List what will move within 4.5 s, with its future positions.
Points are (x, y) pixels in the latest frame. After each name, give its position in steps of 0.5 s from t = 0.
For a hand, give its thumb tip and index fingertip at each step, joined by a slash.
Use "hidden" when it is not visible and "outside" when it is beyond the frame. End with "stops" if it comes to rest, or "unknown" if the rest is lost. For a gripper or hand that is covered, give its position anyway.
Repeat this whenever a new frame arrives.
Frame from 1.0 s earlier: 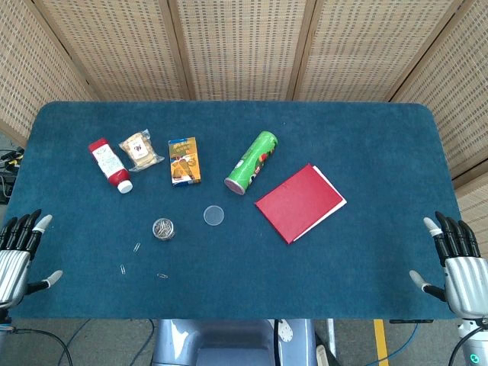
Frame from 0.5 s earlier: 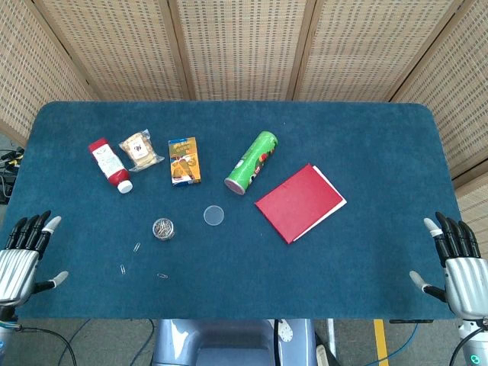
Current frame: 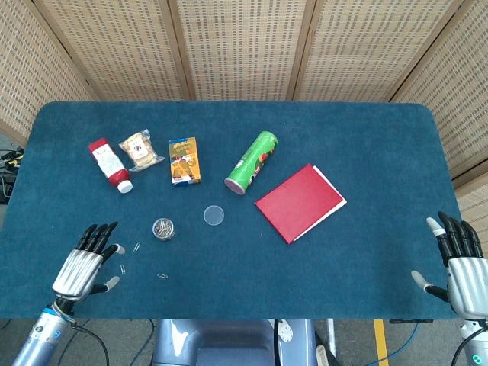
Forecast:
small metal paper clip: (162, 276) (162, 276) (162, 276) (162, 276) (162, 276) (161, 280) hidden hidden (163, 228) (163, 228)
left robot hand: (117, 278)/(123, 251) (150, 281)/(160, 261) (160, 278)/(169, 265) (157, 281)/(165, 271) (159, 281)/(164, 274) (159, 281)/(162, 275) (152, 236)/(155, 230) (153, 220)/(157, 209) (156, 236)/(168, 196) (114, 233)/(109, 178)

